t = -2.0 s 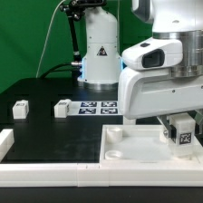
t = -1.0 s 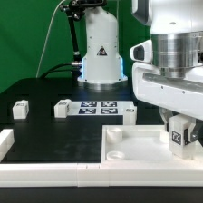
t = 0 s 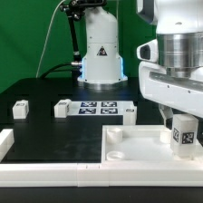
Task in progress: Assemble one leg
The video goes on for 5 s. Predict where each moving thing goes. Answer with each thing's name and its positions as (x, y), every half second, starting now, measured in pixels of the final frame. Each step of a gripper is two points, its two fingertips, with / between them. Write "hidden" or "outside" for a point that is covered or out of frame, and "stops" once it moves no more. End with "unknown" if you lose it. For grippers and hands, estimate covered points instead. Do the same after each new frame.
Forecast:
gripper: (175, 129)/(200, 141) (170, 131)/outside (167, 135)/outside (176, 135)/(195, 134) (176, 135)/(194, 135) (174, 134)/(188, 138) (175, 133)/(187, 140) (176, 130)/(195, 143) (171, 132)/outside (170, 135)/outside (168, 138)/outside

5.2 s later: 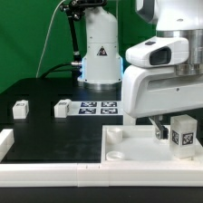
gripper: (167, 137)/(201, 131) (175, 136)/(191, 132) (175, 135)/(192, 134) (173, 133)/(190, 137) (176, 132)/(188, 137) (176, 130)/(189, 140) (171, 130)/outside (168, 133)/outside (165, 136)/(199, 134) (173, 136)/(191, 136) (172, 135)/(187, 138)

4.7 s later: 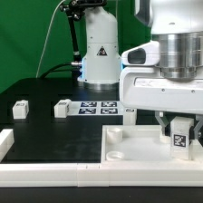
gripper: (173, 135)/(191, 137) (172, 134)/(186, 139) (176, 133)/(183, 139) (169, 132)/(188, 144) (165, 133)/(200, 141) (163, 136)/outside (162, 137)/(201, 134) (172, 136)/(190, 135) (173, 135)/(191, 137) (174, 133)/(188, 138) (176, 132)/(183, 138)

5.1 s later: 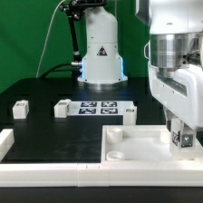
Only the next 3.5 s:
white table leg with markers: (183, 140) (183, 140) (183, 140) (183, 140) (183, 140) (182, 140) (176, 140) (165, 139)
white square tabletop: (152, 148) (152, 148) (152, 148) (152, 148) (152, 148) (151, 148) (146, 147) (137, 144)
gripper: (176, 132)/(183, 139) (169, 130)/(193, 143) (167, 132)/outside (166, 135)/outside (166, 137)/(200, 136) (174, 136)/(192, 136) (166, 135)/(183, 138) (158, 133)/(173, 138)

